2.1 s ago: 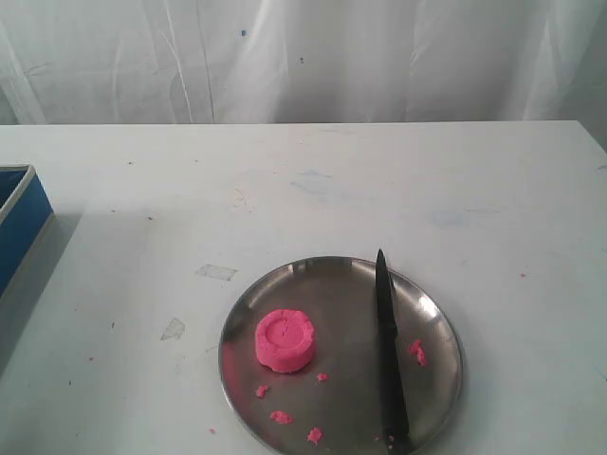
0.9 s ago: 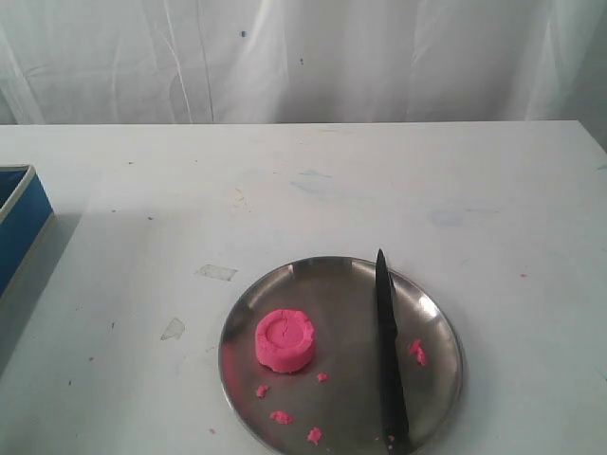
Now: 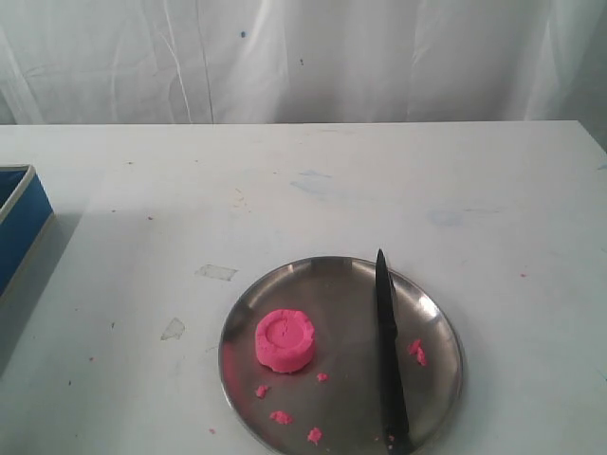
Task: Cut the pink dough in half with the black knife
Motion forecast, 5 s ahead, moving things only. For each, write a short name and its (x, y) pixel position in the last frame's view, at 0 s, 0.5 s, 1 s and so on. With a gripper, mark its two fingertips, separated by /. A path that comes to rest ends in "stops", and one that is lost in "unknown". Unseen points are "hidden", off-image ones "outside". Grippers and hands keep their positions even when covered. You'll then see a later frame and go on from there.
black knife: (390, 355) (390, 355) (390, 355) (390, 355) (390, 355) (385, 350) (376, 338) (408, 358) (417, 378) hidden hidden
robot's right gripper: outside outside outside (442, 341)/(442, 341) (369, 373)/(403, 358) (369, 379)/(396, 368) (371, 354)/(390, 346) (424, 403)/(441, 390) (432, 421)/(454, 401) (438, 399)/(462, 378) (462, 435)/(478, 400)

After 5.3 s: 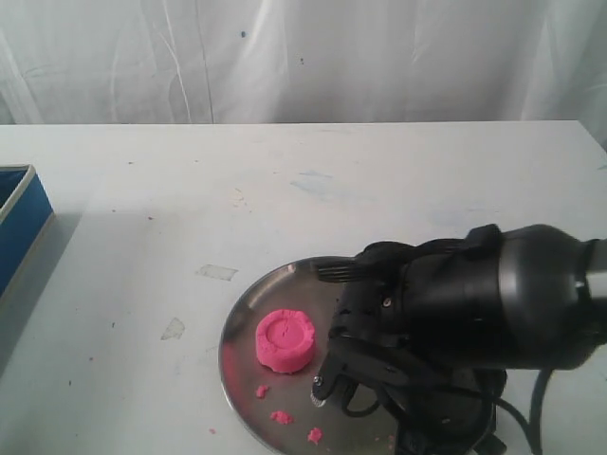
black knife: hidden (420, 373) (426, 358) (434, 328) (420, 318) (422, 350) (428, 382) (427, 380) (425, 379) (424, 385) (423, 390)
robot's right gripper: outside/(481, 412) outside/(492, 407) (481, 431)/(490, 409) (493, 373)/(501, 352) (477, 352)/(491, 336) (440, 383)/(456, 376) outside outside outside (446, 453)/(466, 447) outside

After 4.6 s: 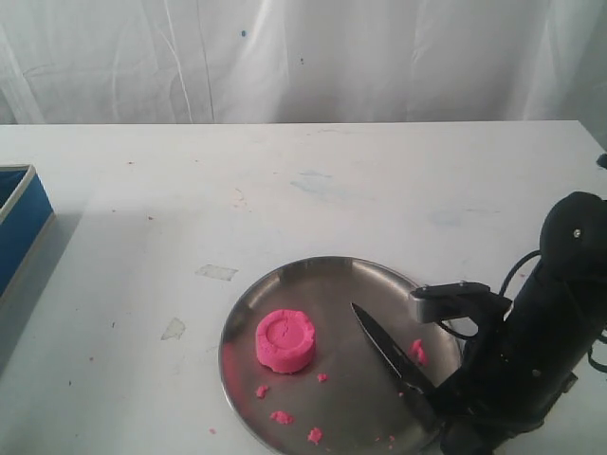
black knife: (424, 388) (423, 391) (423, 391) (418, 393) (413, 379) (378, 287) (384, 238) (391, 208) (396, 199) (400, 193) (410, 252)
robot's left gripper: outside outside outside outside outside outside outside outside outside outside (236, 301)/(239, 304)
robot's right gripper: outside outside outside outside outside (403, 369)/(415, 366) (420, 337)/(432, 324) (419, 307)/(432, 295) (415, 291)/(430, 283) (415, 288)/(430, 281) (420, 339)/(434, 329)

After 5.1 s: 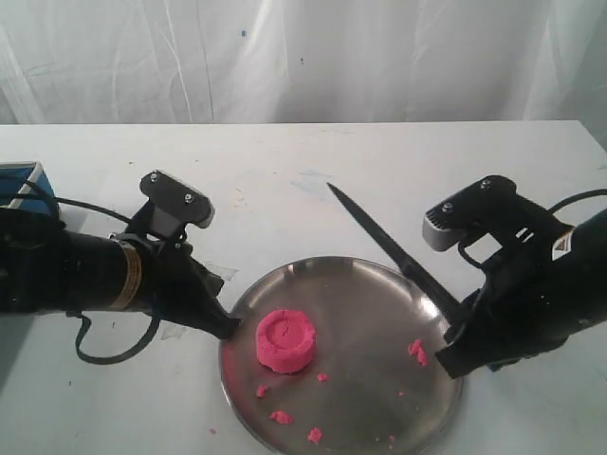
black knife: (414, 272) (396, 265) (388, 267) (386, 265) (386, 264) (390, 263) (388, 270) (354, 319) (337, 340) (337, 333) (339, 335)
round pink dough: (285, 340) (285, 340) (285, 340) (285, 340) (285, 340) (290, 336) (295, 333) stops
robot's left gripper: (218, 288)/(221, 289) (210, 239)/(213, 241) (175, 277)/(177, 279) (215, 333)/(217, 335) (247, 366)/(248, 368) (259, 359)/(261, 362) (262, 343)/(263, 346) (263, 282)/(265, 285) (290, 293)/(292, 295) (289, 261)/(292, 263) (287, 279)/(289, 281)
robot's right gripper: (444, 347)/(458, 337) (426, 328)/(439, 317) (417, 332)/(431, 322) (415, 329)/(430, 320) (415, 328)/(429, 319) (415, 328)/(429, 319) (427, 326)/(441, 316) (388, 379)/(399, 366) (382, 391)/(390, 376) (379, 378)/(389, 364) (379, 381)/(389, 367)

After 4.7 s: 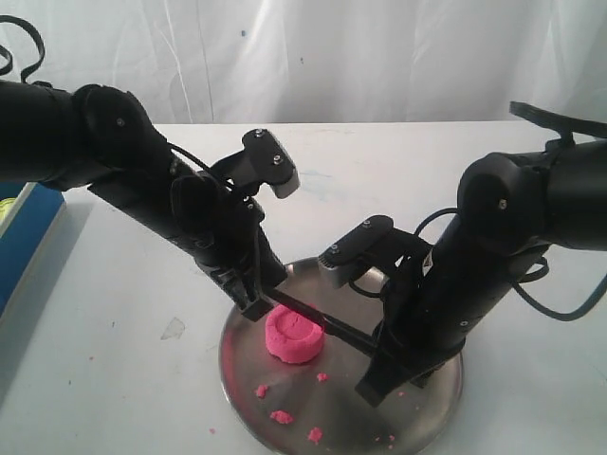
black knife: (340, 330) (338, 339) (338, 342) (339, 343) (339, 343) (338, 343) (338, 345) (337, 348) stops
robot's left gripper: (277, 273)/(279, 275) (288, 278)/(290, 280) (288, 279)/(290, 282) (280, 298)/(282, 300) (271, 284)/(273, 287) (259, 283)/(261, 285) (259, 285)/(260, 288) (256, 293)/(257, 296) stops
robot's right gripper: (378, 378)/(389, 365) (380, 382)/(390, 368) (383, 398)/(392, 384) stops

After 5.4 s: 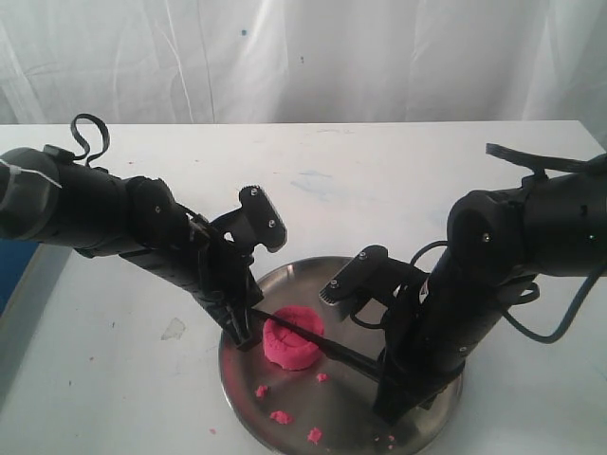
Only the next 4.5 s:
black knife: (337, 351) (335, 350) (333, 350) (332, 351) (334, 355) (335, 359) (335, 361) stops
robot's right gripper: (385, 401)/(394, 387) (384, 402)/(393, 388) (381, 400)/(390, 386) (379, 399)/(389, 385) (379, 408)/(389, 395) (379, 411)/(389, 398) (381, 414)/(390, 401) (382, 417)/(392, 404) stops

